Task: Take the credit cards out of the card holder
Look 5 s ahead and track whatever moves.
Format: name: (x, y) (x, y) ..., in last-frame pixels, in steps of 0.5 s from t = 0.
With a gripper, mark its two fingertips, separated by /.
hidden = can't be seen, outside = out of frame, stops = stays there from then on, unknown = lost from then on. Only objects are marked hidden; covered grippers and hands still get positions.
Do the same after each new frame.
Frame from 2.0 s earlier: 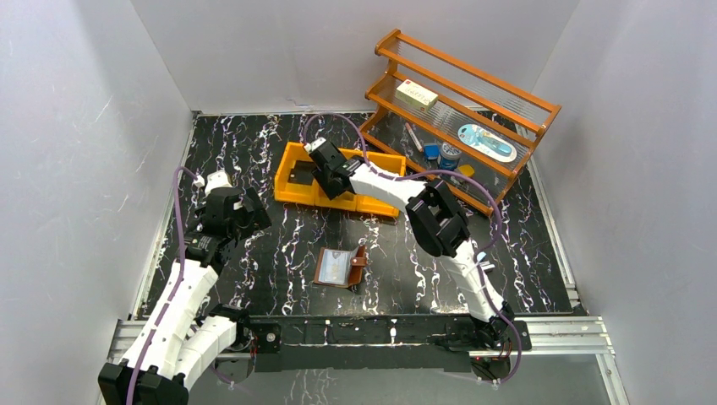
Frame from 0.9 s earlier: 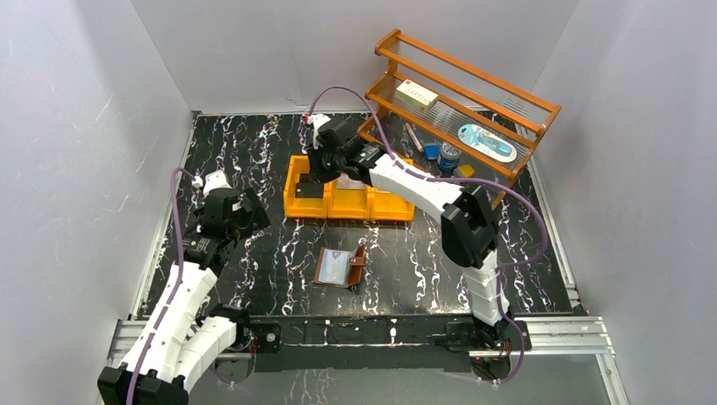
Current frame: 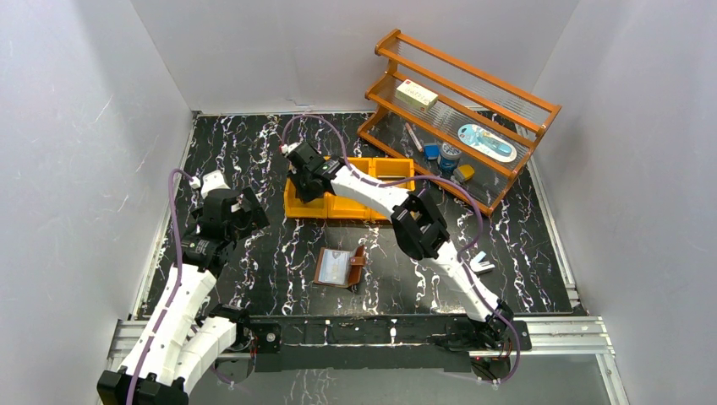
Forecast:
gold card with black stripe: (392, 182) (393, 181) (394, 180) (393, 176) (388, 172) (384, 170) (386, 178) (389, 187) hidden (389, 187) (389, 187)
left gripper: (267, 226)/(250, 190) (265, 225)/(246, 190) (263, 225)/(244, 189) (263, 225)/(244, 189) (263, 225)/(244, 189) (263, 225)/(244, 189) (263, 225)/(244, 189) (263, 225)/(244, 189) (266, 225)/(248, 189) (272, 225)/(255, 189) (281, 232)/(267, 194)
right gripper: (300, 200)/(308, 198) (300, 200)/(308, 198) (299, 200)/(307, 198) (297, 197)/(305, 196) (293, 197)/(303, 196) (290, 199)/(302, 198) (290, 202)/(303, 201) (290, 206)/(306, 204) (313, 205)/(329, 202) (317, 239)/(336, 237) (338, 268)/(354, 266)

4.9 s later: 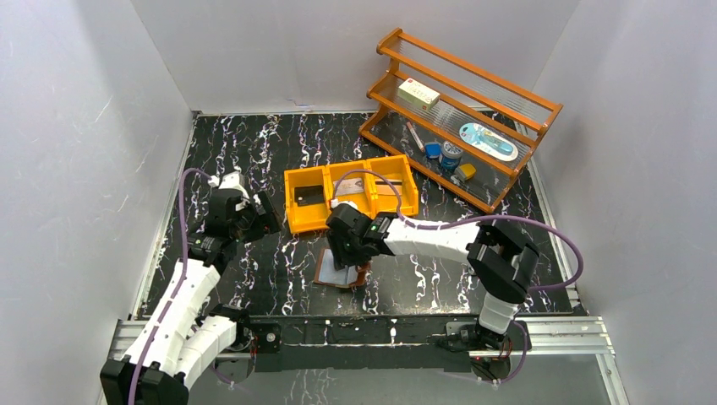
brown leather card holder: (341, 269) (357, 272) (361, 275) (370, 273) (376, 272) (367, 274) stops
left gripper: (279, 230)/(264, 194) (295, 240)/(285, 202) (334, 257)/(325, 220) (341, 278)/(343, 238) (344, 295)/(355, 253) (345, 282)/(346, 246) (349, 276)/(346, 242) (353, 274)/(350, 240) (358, 276)/(355, 243) (365, 278)/(363, 246) (374, 282)/(377, 249)
right gripper: (336, 267)/(353, 265) (350, 276)/(364, 273) (360, 281)/(372, 277) (366, 274)/(377, 273) (371, 270)/(382, 270) (368, 271)/(378, 271) (368, 271)/(378, 271) (368, 270)/(378, 271) (368, 269)/(378, 270) (372, 267)/(382, 268) (383, 263)/(392, 265)

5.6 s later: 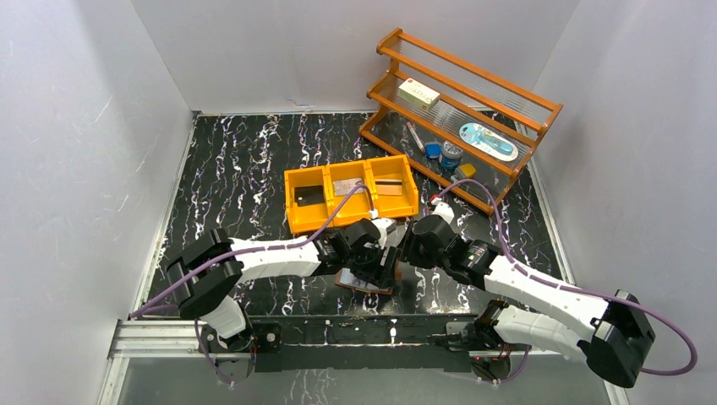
left gripper: (385, 288)/(394, 252) (367, 281)/(370, 245) (365, 280)/(369, 244) (374, 280)/(381, 244) (377, 278)/(383, 243) (376, 278)/(382, 242) (370, 276)/(376, 240) (354, 268)/(358, 235) (352, 267)/(355, 240) (348, 268)/(352, 252) (344, 270)/(350, 263)
right gripper: (397, 257)/(404, 262) (381, 258)/(393, 264) (383, 271)/(394, 276) (384, 273)/(394, 279) (385, 272)/(395, 278) (384, 272)/(394, 277) (380, 271)/(390, 276) (368, 268)/(379, 272) (365, 270)/(376, 274) stops

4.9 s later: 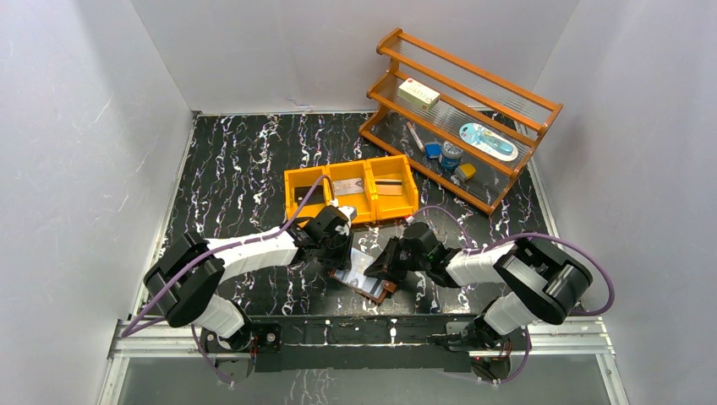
brown leather card holder: (364, 277) (365, 279) (367, 280) (369, 280) (370, 279) (369, 270) stops
grey card with black stripe: (374, 280) (374, 281) (375, 282) (376, 282) (378, 281) (379, 271) (379, 262) stops
right gripper: (364, 273)/(373, 277) (363, 275)/(372, 280) (367, 278)/(375, 283) (374, 283)/(381, 287) (379, 284)/(386, 288) (378, 274)/(385, 277) (373, 263)/(381, 265) stops

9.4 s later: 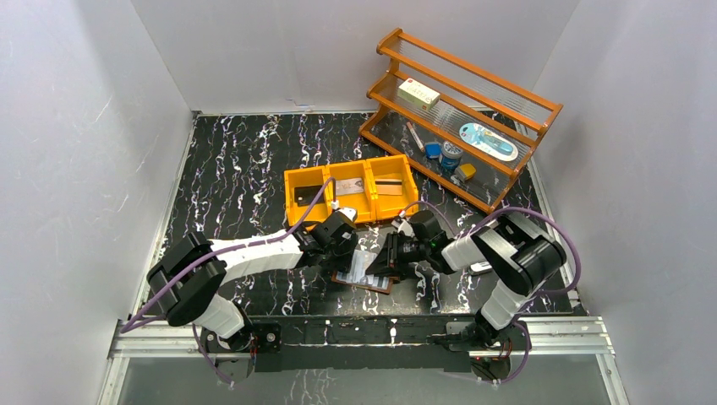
grey card with black stripe: (375, 271) (376, 269) (380, 259) (383, 236) (372, 197) (349, 188) hidden hidden hidden hidden hidden
left gripper: (342, 273)/(348, 269) (342, 273)/(348, 269) (339, 275)/(346, 269) (334, 265)/(338, 235) (314, 247)/(312, 208) (304, 244)/(301, 205) (300, 243)/(298, 204) (300, 243)/(298, 204) (301, 243)/(299, 204) (303, 244)/(302, 205) (327, 246)/(319, 207)
right gripper: (365, 271)/(373, 275) (370, 269)/(375, 273) (379, 263)/(384, 265) (383, 240)/(387, 243) (373, 203)/(377, 205) (354, 195)/(359, 195) (341, 186)/(346, 188) (334, 185)/(339, 188) (334, 185)/(339, 189) (335, 187)/(341, 192) (354, 224)/(363, 227)

